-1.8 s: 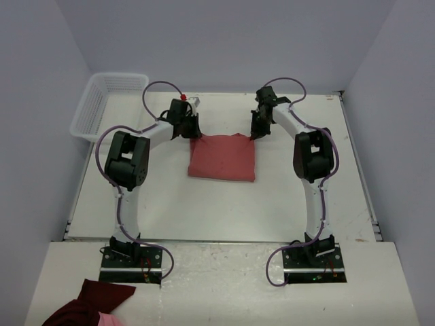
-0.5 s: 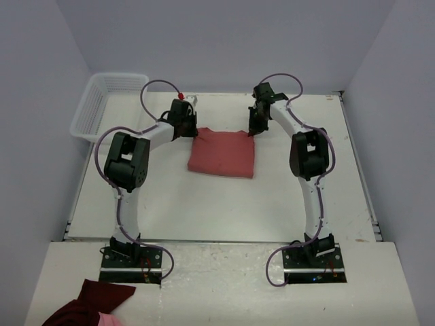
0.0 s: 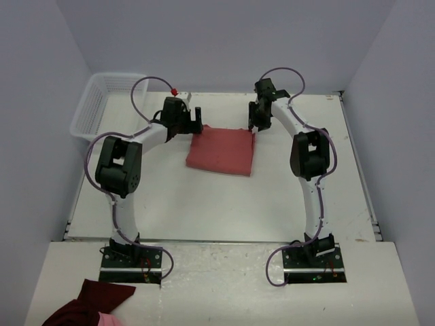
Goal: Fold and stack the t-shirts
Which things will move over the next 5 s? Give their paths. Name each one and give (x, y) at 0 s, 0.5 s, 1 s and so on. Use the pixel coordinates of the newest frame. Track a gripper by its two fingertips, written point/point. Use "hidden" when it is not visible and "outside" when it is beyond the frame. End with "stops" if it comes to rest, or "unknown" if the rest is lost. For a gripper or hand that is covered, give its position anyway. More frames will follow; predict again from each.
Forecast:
robot's left gripper: (183, 127)/(202, 128) (198, 122)/(198, 122) (208, 138)/(208, 138) (207, 136)/(207, 136) (210, 118)/(210, 118) (228, 146)/(228, 146) (223, 156)/(223, 156) (222, 159)/(222, 159) stops
robot's right gripper: (250, 130)/(258, 131) (254, 129)/(254, 129) (237, 156)/(237, 156) (242, 161)/(242, 161) (240, 146)/(253, 150) (242, 148)/(260, 153) (243, 150)/(259, 158) (240, 151)/(254, 160) (238, 150)/(252, 161) (236, 149)/(250, 159) (240, 154)/(247, 159)

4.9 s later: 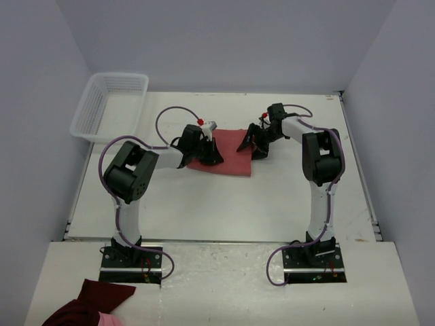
folded red t-shirt: (222, 151) (227, 150) (235, 147) (258, 137) (282, 130) (299, 124) (310, 119) (315, 117) (318, 116) (320, 115) (322, 116)
robot's left gripper: (223, 161)/(223, 161) (224, 163)/(224, 163) (232, 157)/(232, 157) (231, 167)/(231, 167) (225, 177)/(225, 177) (225, 183)/(225, 183) (225, 187)/(225, 187) (225, 190)/(225, 190) stops
robot's right gripper: (238, 151)/(248, 159) (246, 158)/(246, 158) (257, 149)/(257, 149) (280, 136)/(280, 136) (307, 127)/(307, 127) (321, 118)/(322, 118) (331, 110)/(331, 110) (337, 112)/(337, 112) (341, 109)/(341, 109) (340, 109)/(340, 109) (332, 108)/(348, 107)

